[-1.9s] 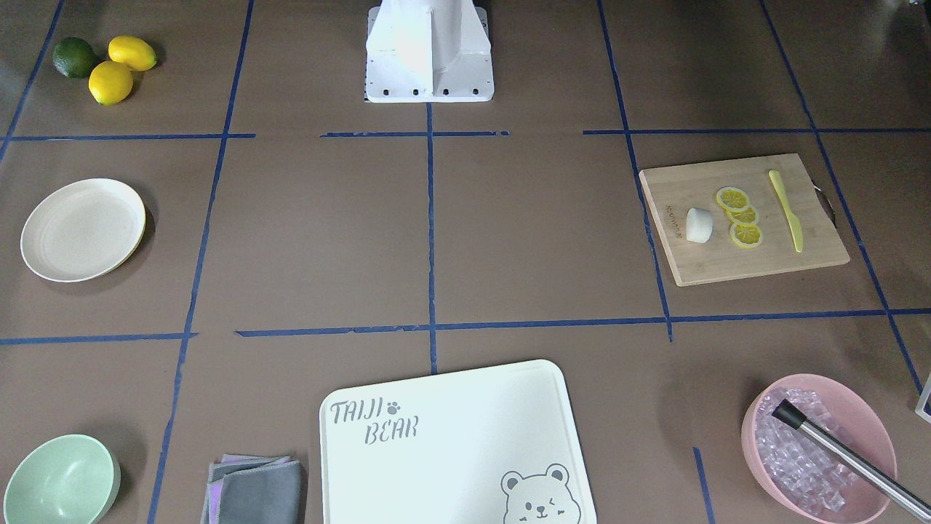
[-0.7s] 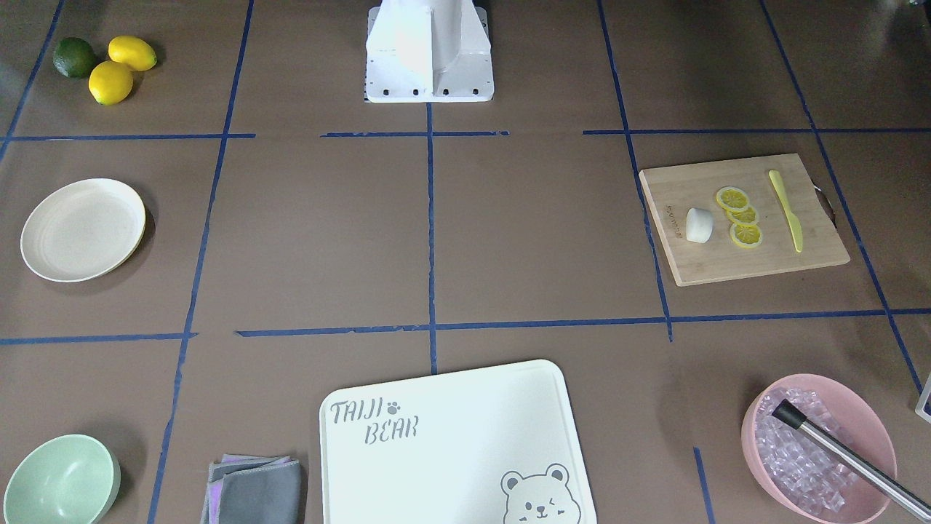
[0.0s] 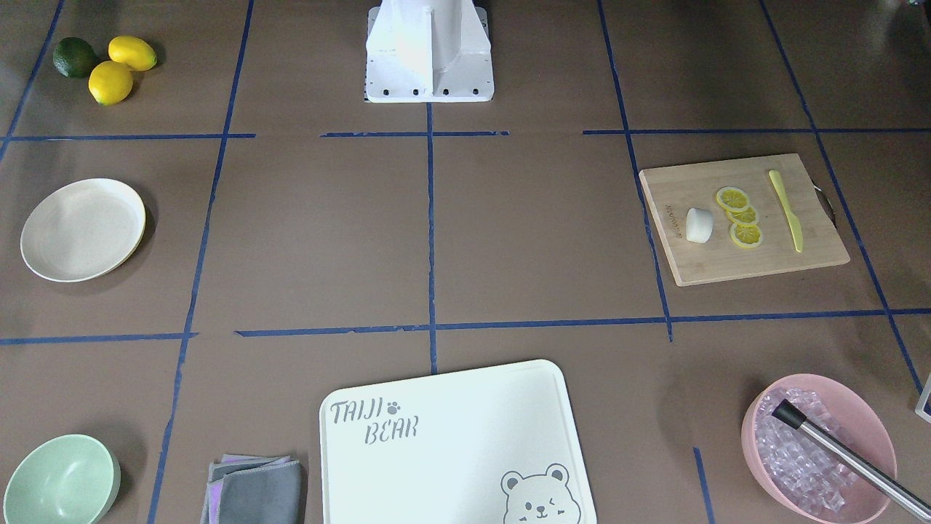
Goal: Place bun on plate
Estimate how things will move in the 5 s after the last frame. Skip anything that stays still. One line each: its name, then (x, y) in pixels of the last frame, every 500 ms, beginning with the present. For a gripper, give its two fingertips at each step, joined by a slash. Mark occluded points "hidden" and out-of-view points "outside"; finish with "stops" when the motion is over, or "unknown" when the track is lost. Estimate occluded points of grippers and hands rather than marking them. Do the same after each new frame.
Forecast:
round white plate: (83, 230) (83, 230) (83, 230) (83, 230) (84, 230) (92, 229) (127, 237) (221, 248) (366, 244) (418, 245) (427, 247)
robot's right gripper: outside (32, 234)/outside (56, 235)/(6, 232) (54, 236)/(7, 232) (43, 237)/(30, 236) (45, 232)/(41, 232) (52, 228)/(50, 228) (169, 246)/(167, 246) (329, 233)/(327, 233) (381, 230)/(379, 230) (384, 228)/(381, 228)

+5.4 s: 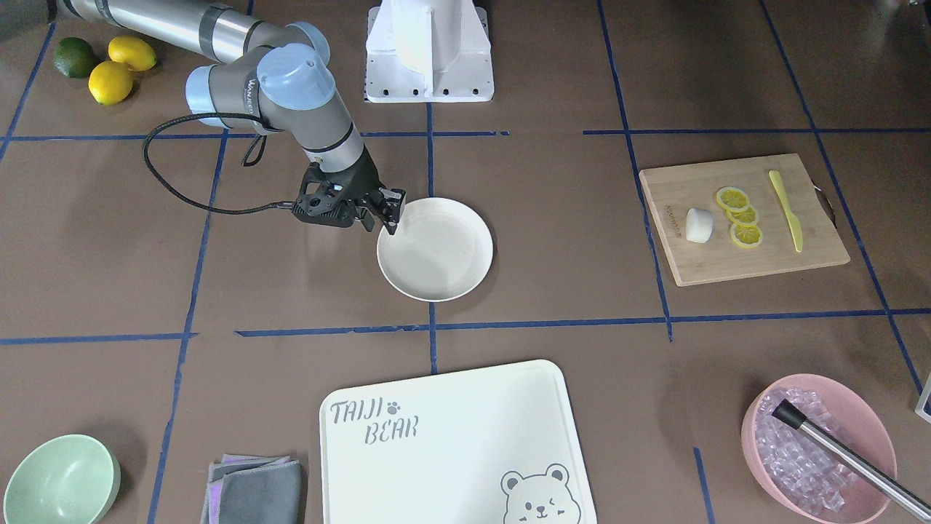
small white bun: (698, 224) (698, 224) (698, 224) (698, 224) (698, 224) (698, 224) (698, 224) (698, 224) (695, 219) (692, 215) (627, 206)
robot's left gripper: outside outside outside/(892, 152) (820, 173)/(769, 172) (743, 201)/(694, 201) (722, 225)/(676, 225) (718, 226)/(675, 226) (712, 226)/(679, 225) (705, 227)/(686, 227) (702, 222)/(687, 222) (661, 203)/(645, 204)
robot's right gripper: (391, 229)/(375, 227) (387, 226)/(340, 220) (307, 228)/(248, 224) (182, 239)/(113, 244) (21, 234)/outside outside outside outside outside outside outside

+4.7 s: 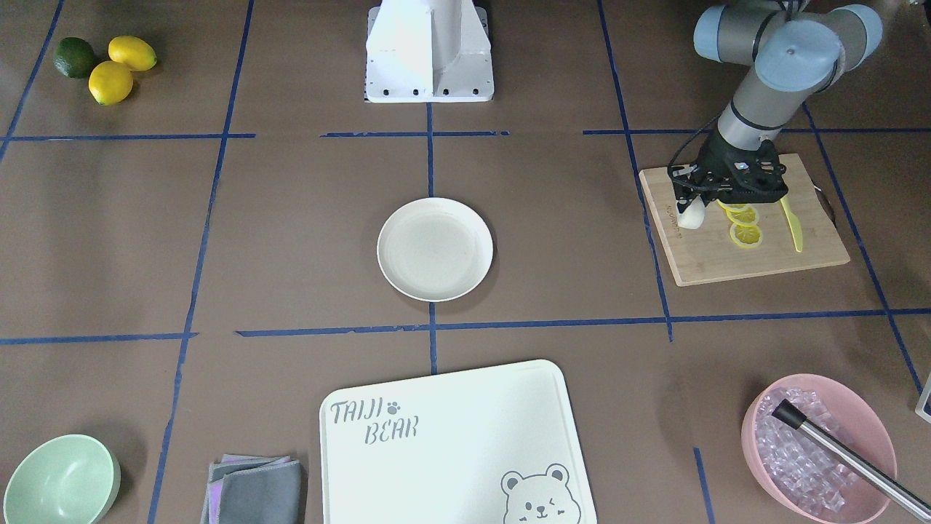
small white bun: (691, 213) (578, 201) (508, 208) (466, 228) (429, 245) stops
robot's left gripper: (695, 211)/(680, 211) (604, 195)/(588, 197) (477, 200)/(462, 203) (433, 226)/(417, 228) (436, 242)/(421, 244) (439, 246)/(418, 249) (465, 242)/(415, 251) (550, 218)/(496, 224) (688, 215)/(630, 214) (877, 204)/(817, 197) outside

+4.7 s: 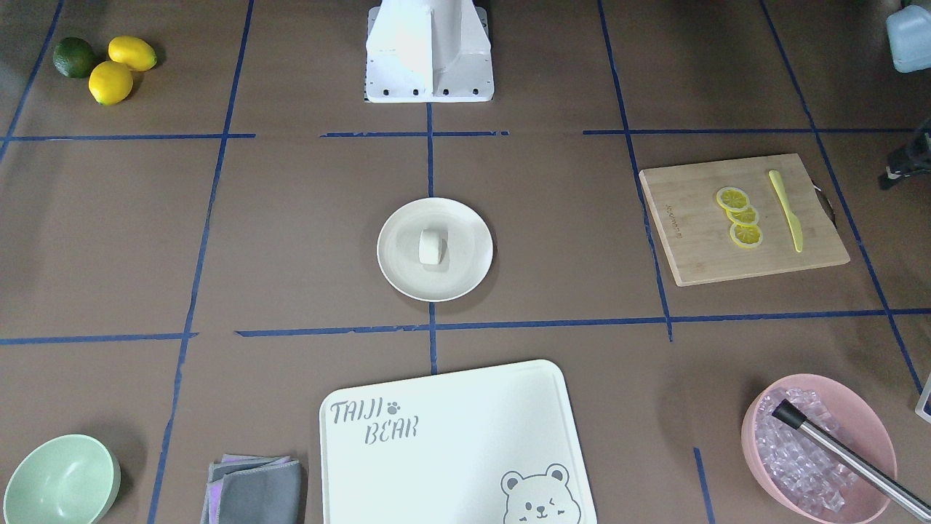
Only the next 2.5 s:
robot's left gripper: outside/(883, 186) outside outside stops

